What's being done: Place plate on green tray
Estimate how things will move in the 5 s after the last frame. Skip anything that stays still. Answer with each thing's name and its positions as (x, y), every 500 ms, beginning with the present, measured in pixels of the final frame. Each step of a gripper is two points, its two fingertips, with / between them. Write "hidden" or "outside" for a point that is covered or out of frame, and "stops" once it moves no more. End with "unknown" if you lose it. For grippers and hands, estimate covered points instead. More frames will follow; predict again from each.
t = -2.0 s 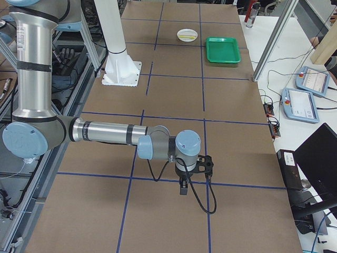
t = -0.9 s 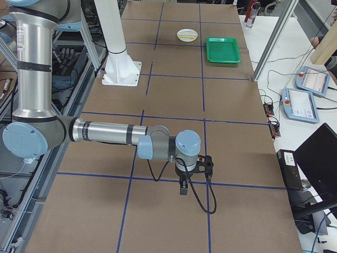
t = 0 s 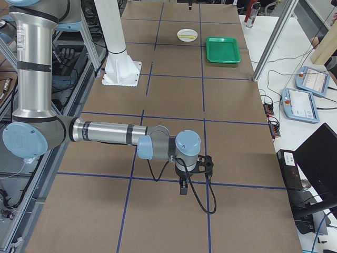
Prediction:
white plate with yellow utensil: (187, 35) (187, 35) (187, 35) (187, 35) (187, 35) (187, 35) (187, 34) (187, 31) (189, 29) (194, 26) (204, 33)
right gripper: (190, 9)/(190, 7) (190, 17)/(190, 14) (189, 24)/(189, 21) (189, 31)/(189, 28) (189, 32)/(189, 29) (188, 32)/(188, 30) (188, 30)/(188, 29) (187, 27)/(187, 25) (189, 24)/(189, 22) (194, 22)/(194, 20) (201, 28)/(201, 27)

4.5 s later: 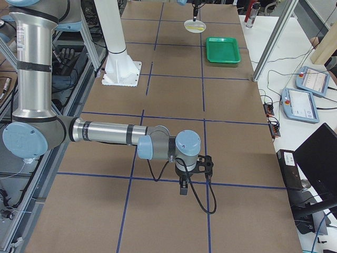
white plate with yellow utensil: (195, 26) (204, 33) (214, 41) (221, 47) (221, 49) stops
right gripper: (194, 22)/(194, 20) (202, 29)/(201, 28) (209, 36)/(209, 35) (215, 41)/(213, 40) (217, 40)/(212, 39) (216, 36)/(210, 35) (213, 25)/(208, 24) (207, 12)/(204, 11) outside outside outside

